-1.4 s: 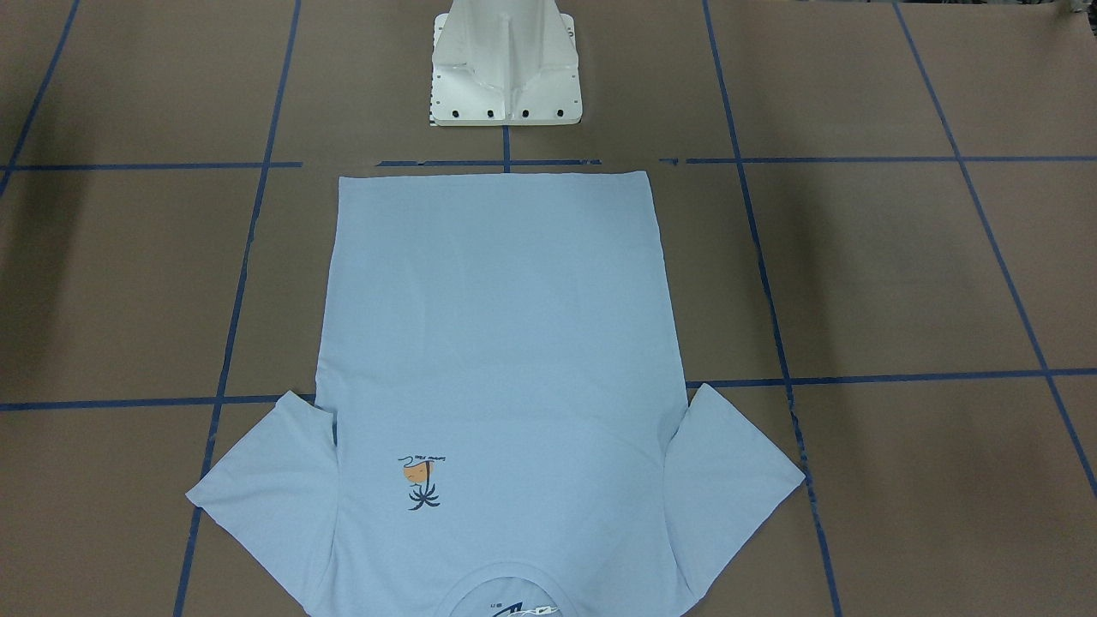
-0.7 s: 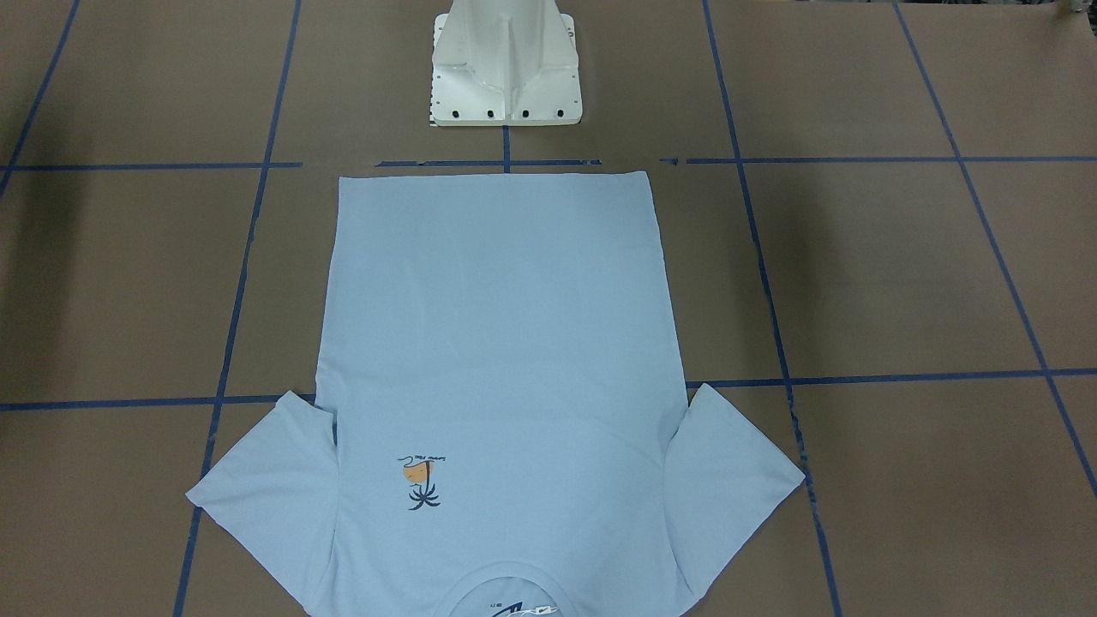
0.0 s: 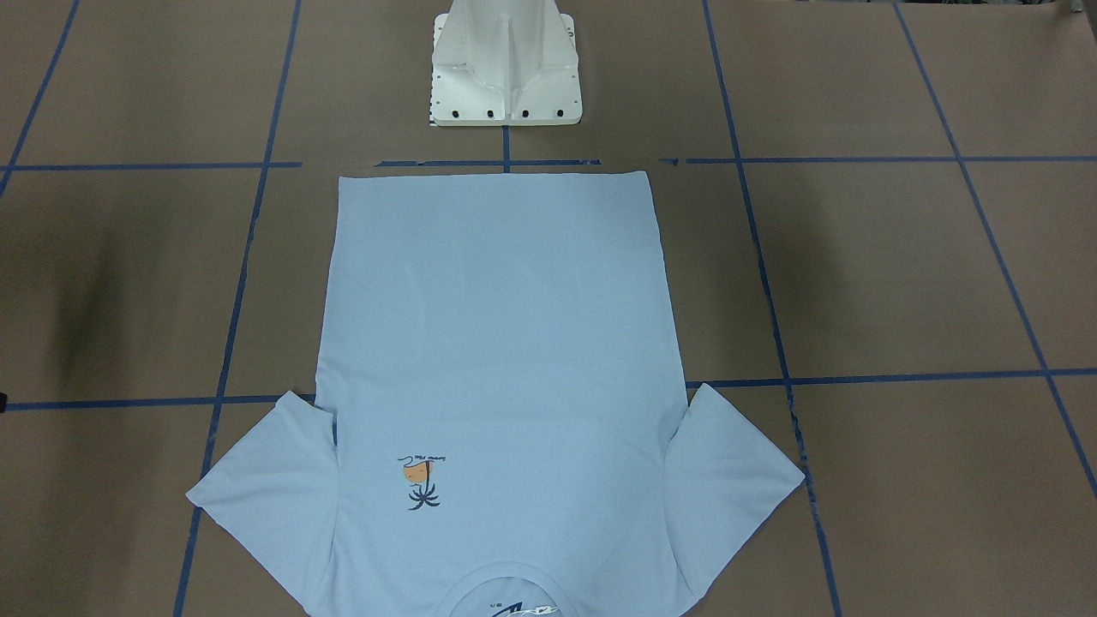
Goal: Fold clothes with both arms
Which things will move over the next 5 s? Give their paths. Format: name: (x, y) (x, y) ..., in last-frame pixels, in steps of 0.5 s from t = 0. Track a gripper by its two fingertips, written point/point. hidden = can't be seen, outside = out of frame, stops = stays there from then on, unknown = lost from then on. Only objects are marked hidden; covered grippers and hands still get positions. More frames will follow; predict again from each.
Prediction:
robot's left gripper: outside outside/(1062, 348) outside/(1054, 354) outside/(1053, 355) outside/(1053, 356) outside/(1054, 357) outside/(1055, 357) outside/(1057, 361) outside/(1063, 367) (1070, 429)/(987, 403) (873, 433)/(807, 428)
robot's right gripper: outside (139, 463)/(64, 488) (211, 473)/(140, 497) (230, 476)/(166, 498) (216, 485)/(190, 494) (216, 493)/(215, 493) (299, 475)/(298, 475) (390, 503)/(389, 503) (416, 517)/(393, 522) (457, 500)/(387, 512) (427, 426)/(353, 432)

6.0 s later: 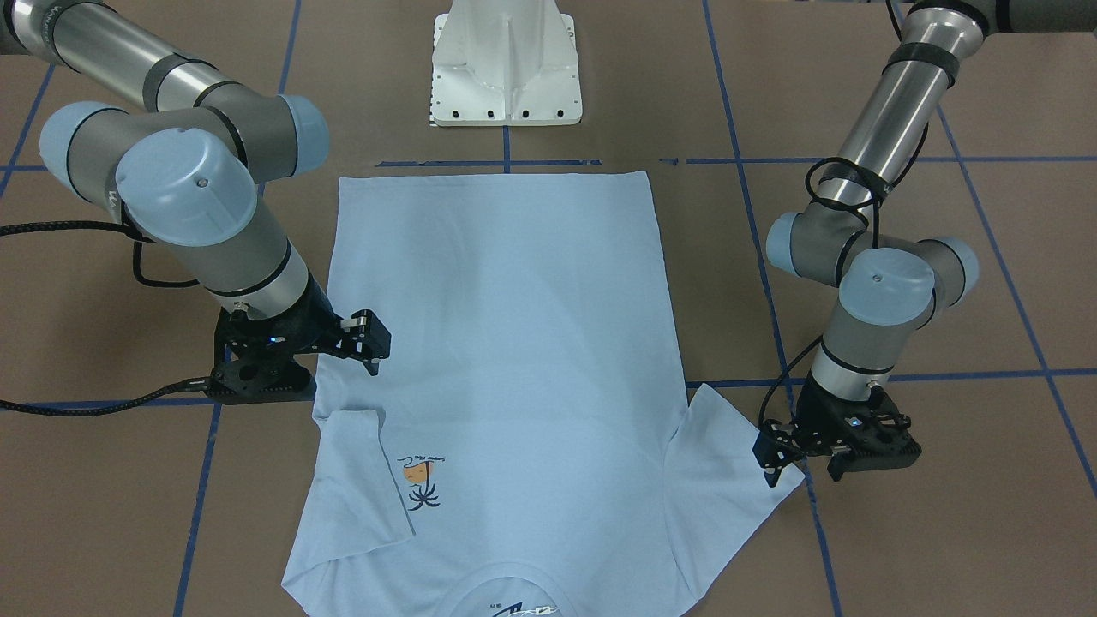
robot's left gripper: (830, 478)/(770, 482) (825, 481)/(770, 485) (806, 482)/(770, 484) (795, 483)/(774, 484) (773, 483)/(772, 483) (674, 468)/(673, 469) (580, 479)/(578, 480) (575, 484)/(564, 485) (620, 455)/(565, 459) (706, 371)/(641, 366) (755, 304)/(689, 296)
robot's right gripper: (372, 367)/(299, 372) (372, 368)/(299, 373) (371, 370)/(298, 374) (371, 370)/(297, 375) (368, 372)/(294, 376) (363, 373)/(290, 377) (355, 372)/(282, 376) (347, 373)/(274, 376) (345, 352)/(275, 355) (345, 272)/(281, 275) (351, 197)/(293, 200)

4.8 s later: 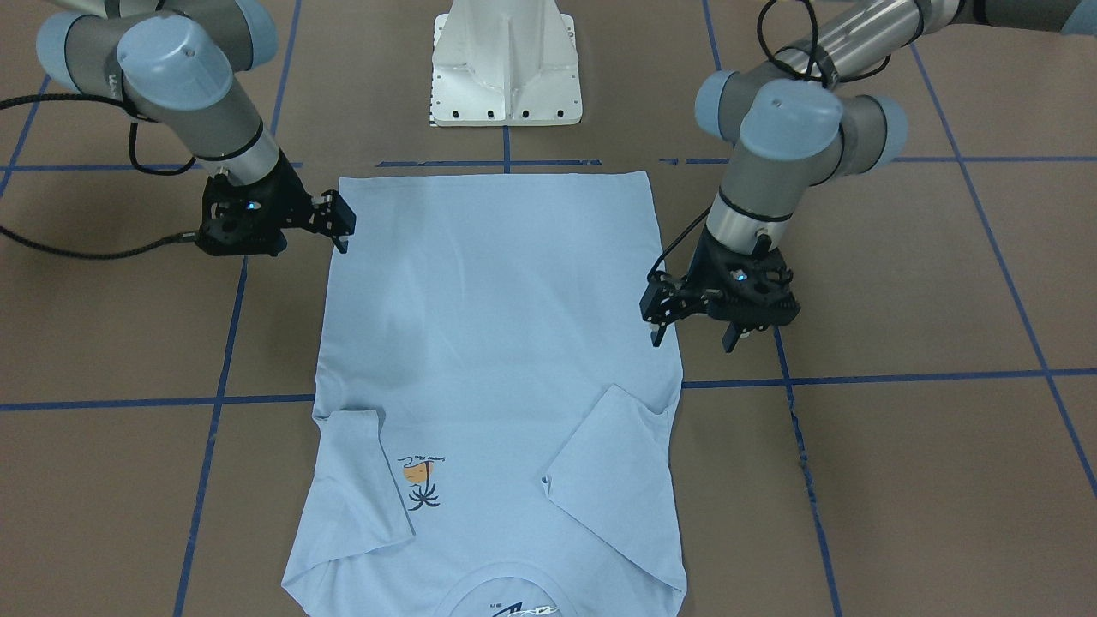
robot's left gripper: (744, 320)/(678, 312) (761, 294)/(695, 285) (760, 292)/(694, 283) (761, 293)/(696, 285) (762, 295)/(696, 286) (762, 296)/(697, 287) (759, 296)/(694, 289) (687, 228)/(635, 235) (659, 177)/(617, 194) (660, 174)/(624, 191) (648, 179)/(631, 187)
robot's right gripper: (342, 218)/(282, 221) (371, 171)/(318, 172) (377, 175)/(326, 175) (373, 187)/(326, 185) (369, 189)/(332, 188) (358, 186)/(351, 186) (359, 184)/(358, 184) (367, 174)/(367, 174) stops

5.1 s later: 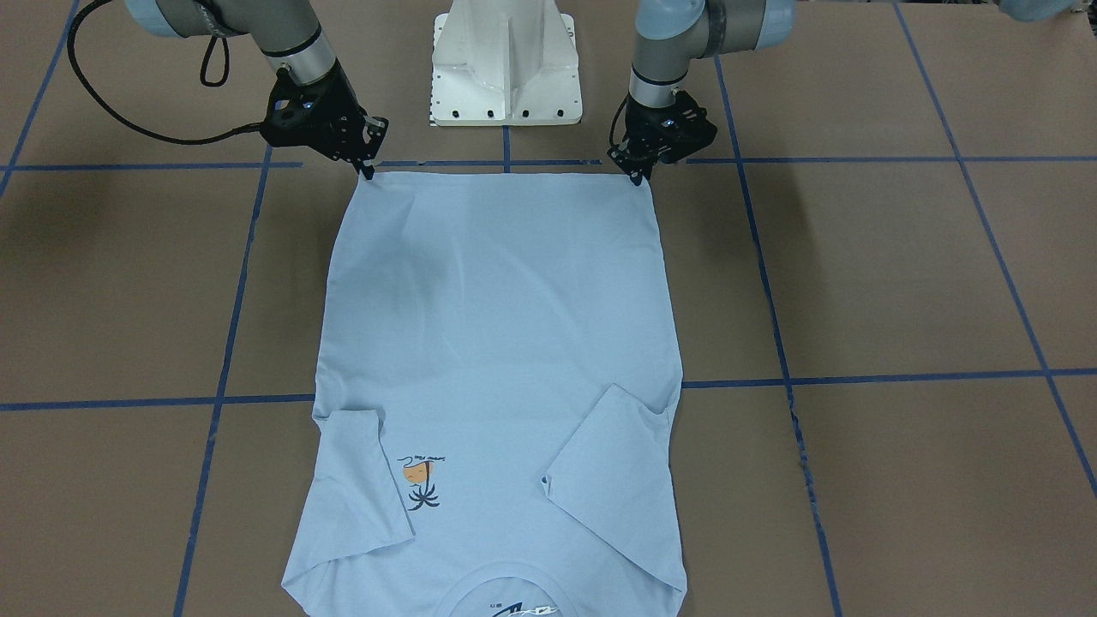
light blue T-shirt: (497, 408) (501, 375) (504, 341) (507, 315) (507, 325) (509, 357) (510, 390) (513, 404) (515, 411) stops
robot's left gripper: (645, 180)/(634, 186) (639, 175)/(639, 175) (647, 127)/(647, 127) (643, 72)/(642, 72) (662, 101)/(661, 101) (694, 197)/(693, 197) (723, 320)/(722, 320) (736, 442)/(736, 442) (737, 472)/(737, 472) (727, 472)/(726, 472) (724, 463)/(707, 469)
robot's right gripper: (370, 177)/(369, 177) (370, 174)/(369, 174) (369, 126)/(368, 126) (363, 75)/(362, 75) (355, 128)/(354, 128) (342, 237)/(341, 237) (323, 336)/(322, 335) (332, 435)/(331, 435) (326, 476)/(325, 475) (332, 481)/(331, 481) (340, 453)/(327, 450)

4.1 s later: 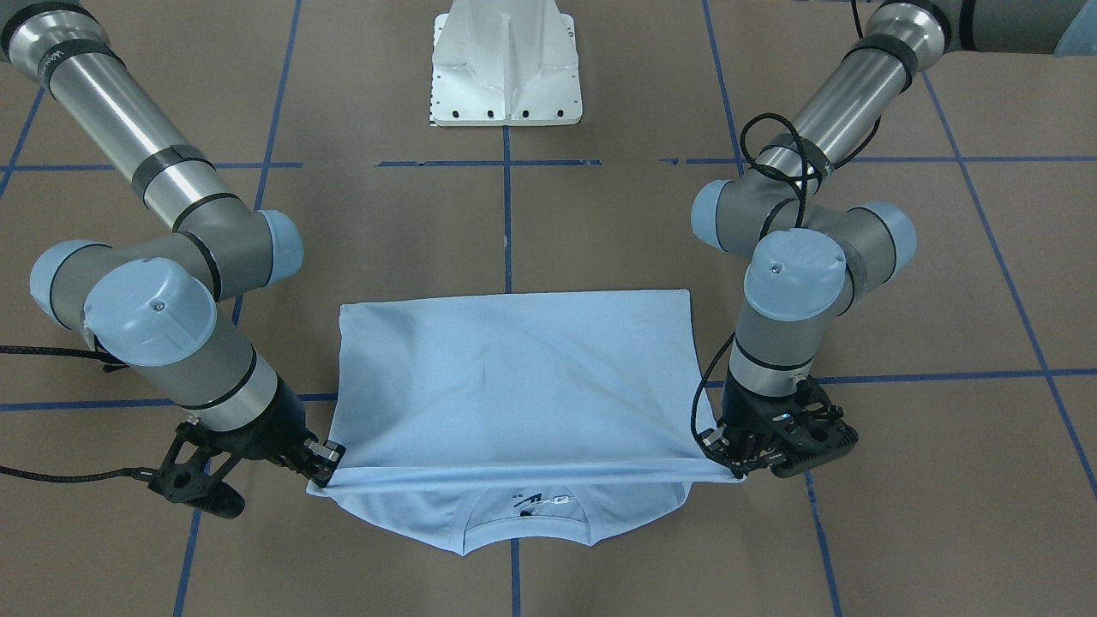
light blue T-shirt: (516, 413) (516, 413) (516, 413) (516, 413) (516, 413) (516, 413) (498, 392) (468, 357) (438, 322) (411, 286) (389, 250)
robot's left gripper: (736, 474)/(735, 474) (722, 470)/(722, 470) (729, 461)/(704, 470) (759, 429)/(696, 447) (763, 407)/(698, 424) (762, 406)/(697, 423) (762, 407)/(698, 424) (761, 406)/(697, 423) (756, 399)/(692, 416) (732, 373)/(669, 385) (670, 315)/(613, 328)
robot's right gripper: (326, 481)/(324, 480) (332, 475)/(331, 475) (343, 452)/(323, 448) (366, 406)/(307, 400) (368, 316)/(313, 316) (369, 313)/(325, 313) (352, 320)/(342, 320) (349, 301)/(348, 301) (314, 193)/(313, 193) (301, 104)/(301, 105) (333, 99)/(302, 105)

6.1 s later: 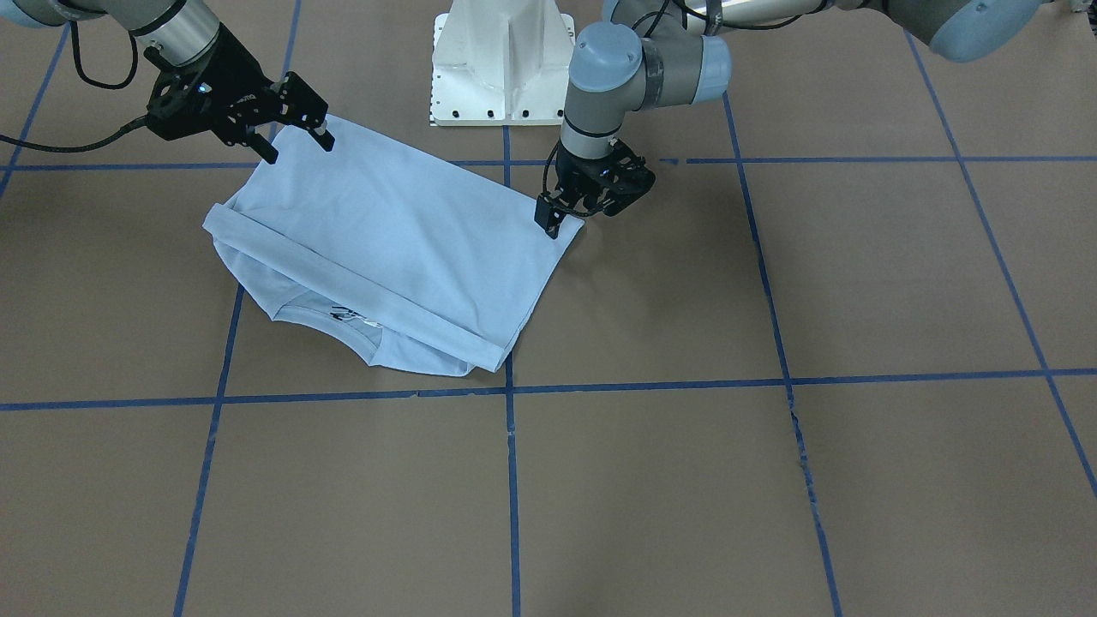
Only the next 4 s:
light blue T-shirt: (389, 250) (397, 256) (404, 261) (447, 290) (488, 322) (498, 341) (507, 360) stops
robot's left gripper: (586, 213)/(552, 236) (572, 229)/(568, 232) (583, 247)/(582, 248) (635, 325)/(634, 325) (648, 431)/(648, 432) (624, 502)/(621, 503) (658, 509)/(611, 518) (701, 451)/(635, 460) (720, 400)/(652, 407)
robot's right gripper: (331, 149)/(279, 161) (329, 151)/(278, 163) (327, 152)/(276, 164) (326, 153)/(274, 165) (323, 160)/(271, 170) (326, 169)/(274, 179) (343, 196)/(290, 204) (413, 217)/(353, 224) (483, 217)/(427, 228)

